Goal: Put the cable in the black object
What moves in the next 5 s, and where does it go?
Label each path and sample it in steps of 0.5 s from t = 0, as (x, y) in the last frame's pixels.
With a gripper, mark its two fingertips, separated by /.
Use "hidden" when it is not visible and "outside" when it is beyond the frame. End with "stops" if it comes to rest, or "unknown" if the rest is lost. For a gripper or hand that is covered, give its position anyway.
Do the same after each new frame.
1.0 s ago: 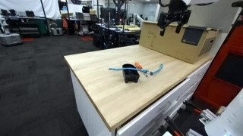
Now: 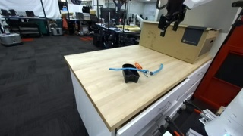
long blue cable: (129, 69) (129, 69) (129, 69) (129, 69) (129, 69) (129, 69) (129, 69) (129, 69) (129, 67) (130, 61) (133, 52)
gripper: (173, 30)/(163, 36) (153, 39)/(148, 46) (144, 45)/(144, 52) (135, 53)/(140, 60) (129, 60)/(135, 66) (129, 63)/(135, 69) (130, 66)/(135, 72) (130, 70)/(132, 74) (130, 70)/(131, 71) (132, 63)/(133, 64) (136, 51)/(137, 52)

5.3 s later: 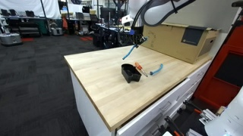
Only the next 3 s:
long blue cable: (134, 47) (133, 45) (133, 46) (131, 49) (129, 53) (128, 58) (128, 64)
gripper: (136, 46)/(137, 47) (134, 43)/(135, 43) (133, 42)/(135, 43) (130, 42)/(131, 42) (127, 48)/(129, 49) (126, 55)/(127, 55) (125, 63)/(127, 62)

